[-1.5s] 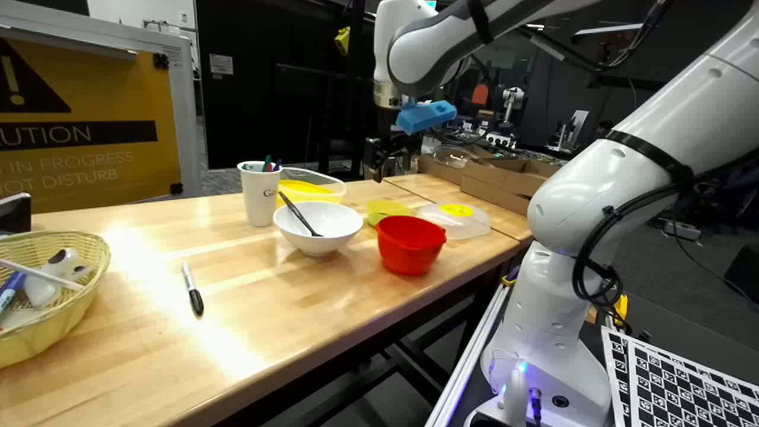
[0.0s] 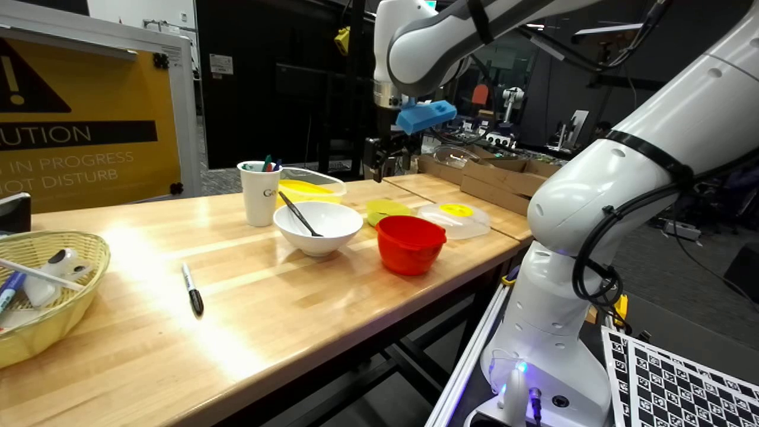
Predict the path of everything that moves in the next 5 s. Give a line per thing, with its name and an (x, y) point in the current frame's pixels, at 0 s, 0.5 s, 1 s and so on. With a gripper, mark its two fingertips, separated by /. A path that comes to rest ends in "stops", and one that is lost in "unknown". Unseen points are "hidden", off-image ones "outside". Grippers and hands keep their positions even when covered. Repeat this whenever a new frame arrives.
gripper: (404, 169)/(378, 181) (404, 169)/(378, 181) (400, 169)/(374, 181) (386, 165)/(359, 177) (384, 164)/(357, 175) (370, 163)/(342, 169) (368, 164)/(337, 168) (375, 173)/(344, 176) (384, 172)/(353, 174) (394, 185)/(360, 188) (392, 192)/(353, 196)

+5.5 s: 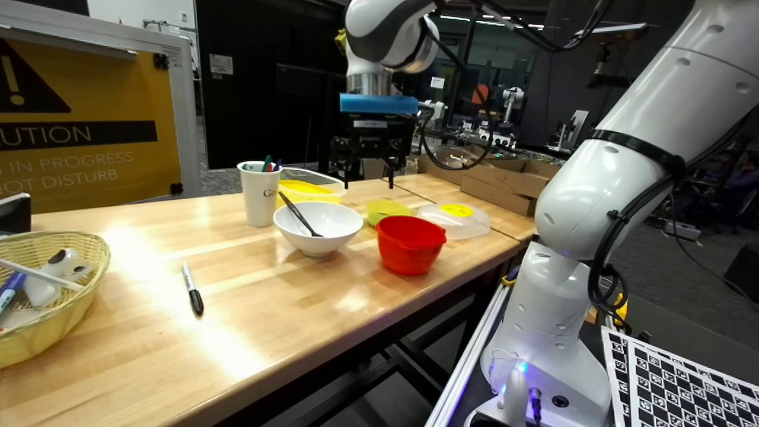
gripper: (389, 189)/(348, 189) (387, 196)/(348, 195) (384, 189)/(348, 187) (390, 190)/(355, 188) (395, 195)/(362, 192) (395, 194)/(362, 192) (389, 196)/(357, 193) (388, 195)/(357, 192) (384, 202)/(353, 199) (393, 200)/(363, 197) (398, 194)/(366, 192)

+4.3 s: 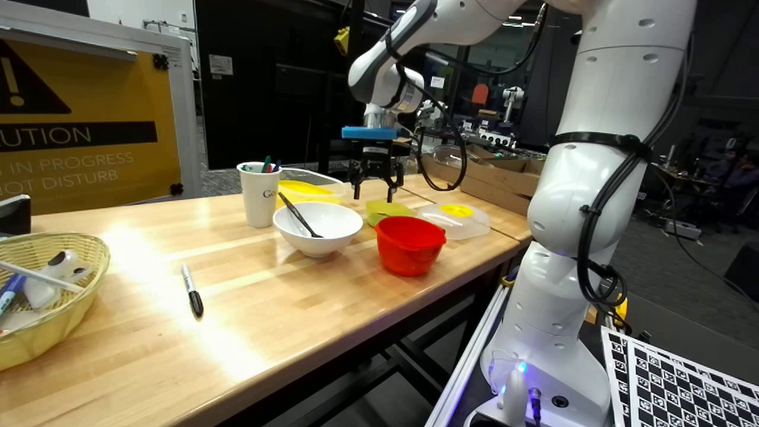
gripper: (388, 203)/(357, 200) (399, 193)/(368, 192) (394, 197)/(362, 196) (393, 200)/(360, 200) (389, 206)/(356, 205) (385, 209)/(352, 208) (385, 210)/(352, 209) (387, 211)/(354, 210) (381, 214)/(359, 213) (371, 215)/(368, 215) (369, 212)/(368, 212)

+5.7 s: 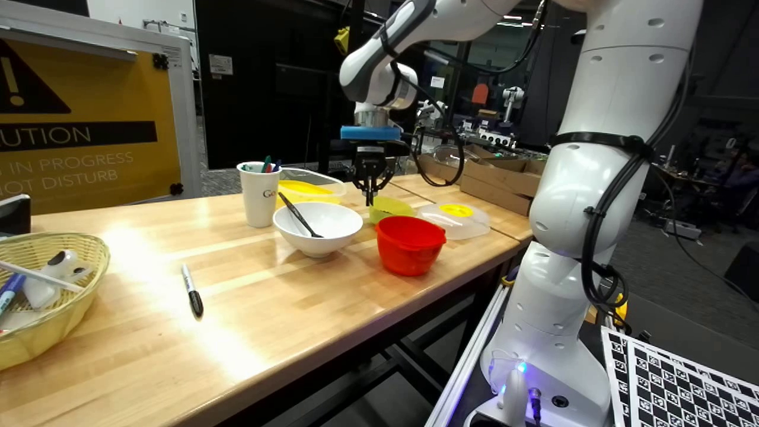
green plastic bowl: (391, 212) (396, 202) (393, 190) (391, 179) (386, 172) (379, 171) (368, 170) (359, 170) (349, 169) (338, 169) (328, 169)
gripper: (370, 206)/(369, 206) (375, 197)/(373, 197) (372, 185)/(371, 185) (370, 173)/(368, 174) (362, 169)/(361, 170) (354, 169)/(352, 169) (343, 168)/(342, 169) (333, 169)/(332, 170) (322, 169)/(320, 169) (312, 169)/(311, 169) (297, 173)/(295, 173)

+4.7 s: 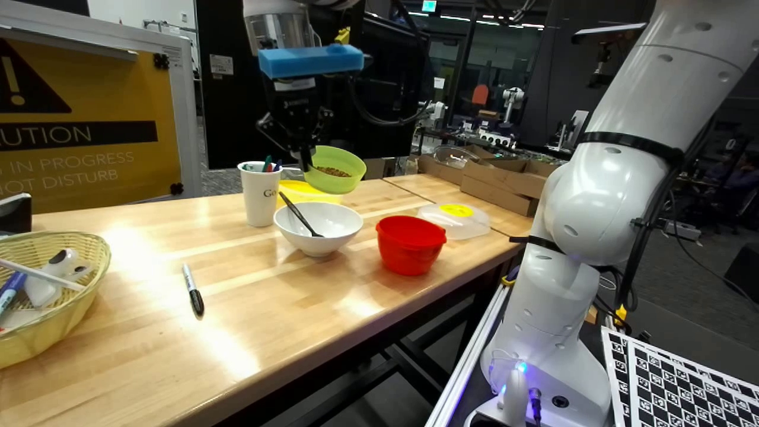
green plastic bowl: (334, 170) (325, 169) (315, 169) (310, 169) (309, 170) (308, 171) (307, 167) (308, 165) (310, 164) stops
gripper: (308, 170)/(306, 170) (291, 173)/(290, 174) (284, 167)/(282, 167) (283, 170)/(282, 171) (279, 175)/(277, 175) (280, 170)/(279, 169) (280, 161)/(278, 161) (281, 159)/(279, 159) (284, 157)/(282, 156) (285, 159)/(283, 159) (287, 152)/(286, 152)

